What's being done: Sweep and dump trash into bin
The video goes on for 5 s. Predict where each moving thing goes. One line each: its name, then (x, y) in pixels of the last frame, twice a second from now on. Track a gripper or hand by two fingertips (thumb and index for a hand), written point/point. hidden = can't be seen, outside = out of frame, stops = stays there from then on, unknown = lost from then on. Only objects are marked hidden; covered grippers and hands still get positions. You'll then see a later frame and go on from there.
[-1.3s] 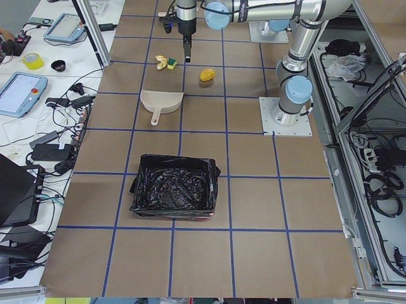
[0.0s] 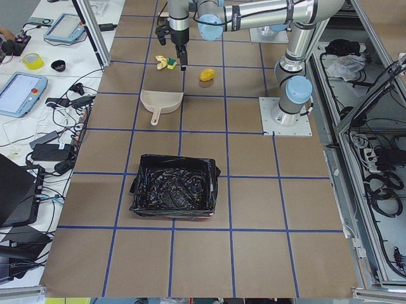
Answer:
beige dustpan: (161, 104) (161, 104) (161, 104) (161, 104) (161, 104) (161, 104) (161, 104) (162, 104) (161, 102) (158, 94) (156, 86)
robot's left gripper: (183, 71)/(179, 59) (180, 82)/(169, 71) (179, 86)/(163, 79) (168, 94)/(150, 91) (163, 109)/(145, 108) (163, 115)/(145, 117) (164, 118)/(147, 119) (164, 120)/(150, 121) (164, 122)/(155, 123) (161, 118)/(154, 119) (155, 111)/(148, 111)
robot's right gripper: outside outside outside outside outside outside (185, 2)/outside (190, 9)/(189, 1) (192, 13)/(192, 5) (193, 15)/(192, 8) (193, 16)/(193, 10)

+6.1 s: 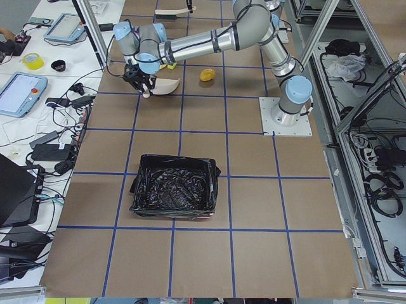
beige dustpan: (159, 84) (158, 81) (158, 79) (158, 77) (160, 78) (161, 75) (161, 73) (162, 70) (163, 69) (168, 77) (173, 85)
beige hand brush with black bristles: (173, 13) (171, 21) (169, 30) (168, 39) (170, 48) (171, 56) (172, 52) (173, 48) (175, 44) (183, 43) (191, 43)
robot's left gripper: (151, 96)/(145, 97) (153, 88)/(147, 89) (152, 88)/(146, 89) (152, 90)/(146, 90) (157, 91)/(151, 92) (160, 90)/(154, 91) (159, 84)/(154, 84) (160, 83)/(155, 83) (160, 84)/(154, 84) (160, 87)/(154, 87) (168, 98)/(162, 98)
robot's right gripper: (191, 14)/(190, 12) (185, 21)/(185, 19) (185, 32)/(185, 30) (190, 47)/(191, 44) (194, 58)/(195, 55) (190, 63)/(191, 60) (189, 65)/(190, 62) (188, 58)/(189, 55) (192, 45)/(193, 42) (195, 37)/(196, 34) (205, 35)/(205, 32)

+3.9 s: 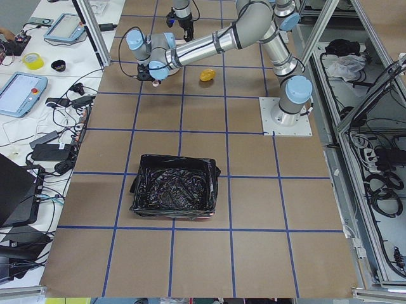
beige dustpan: (162, 68) (167, 75) (172, 83) (177, 91) (188, 94) (199, 97) (201, 92) (203, 88) (202, 83) (200, 77) (198, 74)
beige hand brush with black bristles: (174, 44) (181, 43) (189, 43) (197, 42) (200, 44) (202, 46) (203, 52) (205, 57) (205, 58) (205, 57) (203, 54)
pale yellow curved food piece: hidden hidden hidden hidden hidden hidden hidden (193, 83) (192, 79) (190, 73) (189, 68)
operator's hand: (13, 39)/(10, 42) (11, 38)/(8, 42) (9, 38)/(6, 42) (8, 38)/(5, 42) (6, 38)/(3, 42) (4, 38)/(2, 42) outside outside outside outside outside
robot's left gripper: (160, 83)/(154, 83) (160, 86)/(154, 86) (165, 95)/(159, 95) (178, 109)/(172, 109) (191, 113)/(185, 114) (203, 112)/(197, 113) (212, 109)/(205, 110) (210, 103)/(204, 103) (206, 99)/(200, 100) (204, 93)/(198, 94) (202, 92)/(197, 92)
robot's right gripper: (192, 47)/(192, 43) (194, 38)/(195, 35) (202, 35)/(203, 32) (216, 40)/(217, 38) (222, 42)/(222, 39) (223, 47)/(224, 44) (224, 56)/(224, 52) (226, 61)/(226, 58) (232, 64)/(232, 61) (232, 68)/(232, 65) (226, 63)/(227, 60)

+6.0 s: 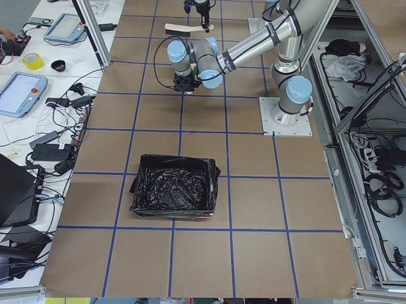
beige dustpan: (193, 74) (183, 80) (172, 86) (162, 92) (153, 110) (150, 130) (157, 149) (165, 169) (173, 189) (173, 195) (174, 201)
beige hand brush with black bristles: (187, 30) (179, 23) (171, 16) (164, 9) (169, 12) (174, 14) (174, 14) (174, 13) (173, 11) (174, 13) (176, 14)
yellow and green sponge: (193, 71) (183, 76) (173, 81) (162, 86) (151, 105) (147, 124) (156, 143) (166, 162) (177, 181) (176, 187) (175, 192)
robot's left gripper: (193, 90)/(188, 90) (183, 95)/(177, 95) (173, 102)/(166, 102) (161, 111)/(154, 112) (152, 127)/(144, 128) (154, 152)/(146, 153) (160, 170)/(152, 172) (170, 193)/(161, 194) (177, 214)/(168, 214) (177, 226)/(167, 226) (168, 228)/(157, 229)
robot's right gripper: (207, 33)/(208, 30) (192, 15)/(192, 12) (184, 11)/(184, 8) (181, 8)/(181, 6) (188, 13)/(188, 10) (191, 14)/(191, 12) (191, 15)/(191, 13) (190, 12)/(190, 10) (190, 13)/(190, 10) (192, 15)/(192, 13) (193, 16)/(193, 13)

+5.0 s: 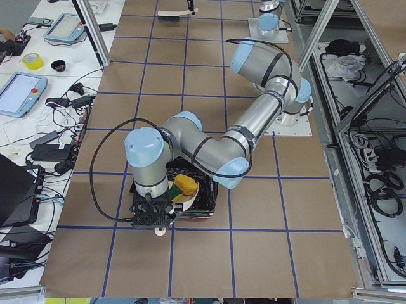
beige dustpan: (174, 201) (176, 206) (177, 211) (170, 205) (164, 196) (161, 185) (155, 167) (143, 140) (135, 118) (141, 114) (147, 110)
pale yellow curved food piece: (167, 183) (171, 179) (174, 175) stops
yellow and green sponge: (175, 192) (179, 196) (183, 199) hidden hidden hidden (173, 199) stops
orange-yellow oval lump: (185, 184) (190, 179) (194, 175) stops
robot's left gripper: (168, 228)/(157, 229) (166, 223)/(155, 224) (168, 222)/(157, 222) (158, 204)/(146, 203) (156, 197)/(144, 196) (151, 186)/(140, 185) (139, 174)/(128, 172) (131, 155)/(121, 152) (129, 128)/(120, 127) (146, 125)/(138, 125) (153, 125)/(146, 126)
robot's right gripper: (193, 16)/(193, 13) (192, 16)/(192, 13) (192, 15)/(192, 12) (190, 15)/(190, 9) (184, 7)/outside (181, 0)/outside outside outside stops

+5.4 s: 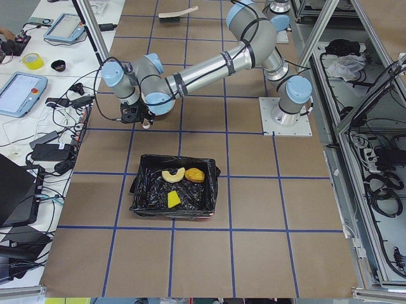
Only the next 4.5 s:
beige dustpan: (153, 106) (155, 105) (157, 103) (159, 102) stops
robot's left gripper: (152, 124)/(145, 125) (153, 121)/(146, 122) (156, 120)/(149, 121) (157, 119)/(151, 120) (158, 119)/(151, 119) (159, 119)/(153, 119) (159, 119)/(153, 120) (159, 118)/(149, 119) (154, 118)/(135, 117) (151, 111)/(133, 106)

